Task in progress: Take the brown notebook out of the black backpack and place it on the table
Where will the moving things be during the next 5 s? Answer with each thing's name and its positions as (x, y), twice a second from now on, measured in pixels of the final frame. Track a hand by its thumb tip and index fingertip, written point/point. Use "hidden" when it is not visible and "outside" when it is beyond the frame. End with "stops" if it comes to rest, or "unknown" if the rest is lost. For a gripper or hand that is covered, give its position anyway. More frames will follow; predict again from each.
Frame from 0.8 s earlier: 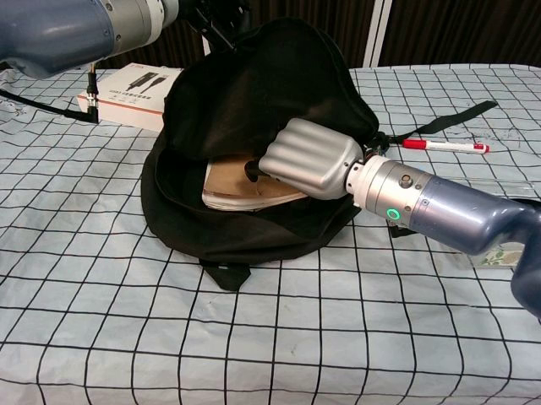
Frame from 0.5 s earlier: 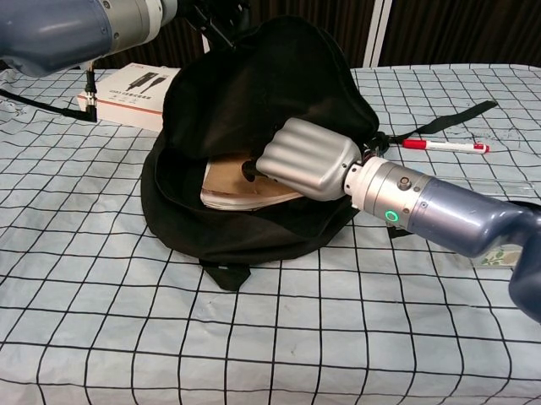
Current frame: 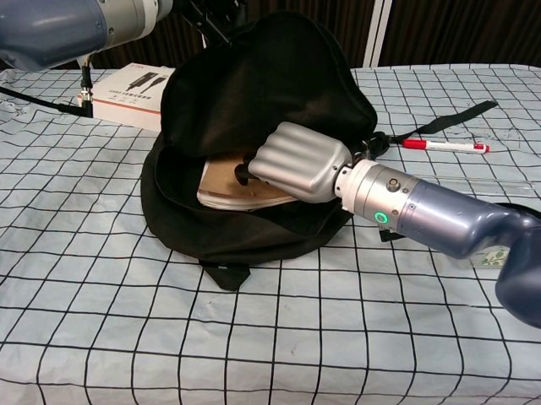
brown spiral notebook: (254, 162) (251, 160) (249, 154) (256, 145) (302, 125) (362, 63) (444, 10) (448, 2) (357, 17) (311, 59) (309, 168)
black backpack: (257, 148) (257, 147) (257, 145) (257, 146) (257, 152) (257, 159) (257, 169) (257, 171) stops
left robot hand: (236, 49)/(249, 32) (235, 45)/(247, 29) (235, 41)/(246, 26) (232, 44)/(245, 27) (232, 62)/(248, 45) (237, 83)/(254, 64) (241, 98)/(272, 58) (178, 54)/(207, 11) (154, 31)/(180, 0) (151, 20)/(176, 0) (155, 11)/(177, 0)
right robot hand: (266, 193)/(244, 183) (266, 192)/(252, 185) (262, 181)/(254, 174) (272, 156)/(266, 142) (339, 92)/(338, 72) (414, 23)/(414, 14) outside outside outside (332, 14)/(340, 7) (403, 70)/(409, 5)

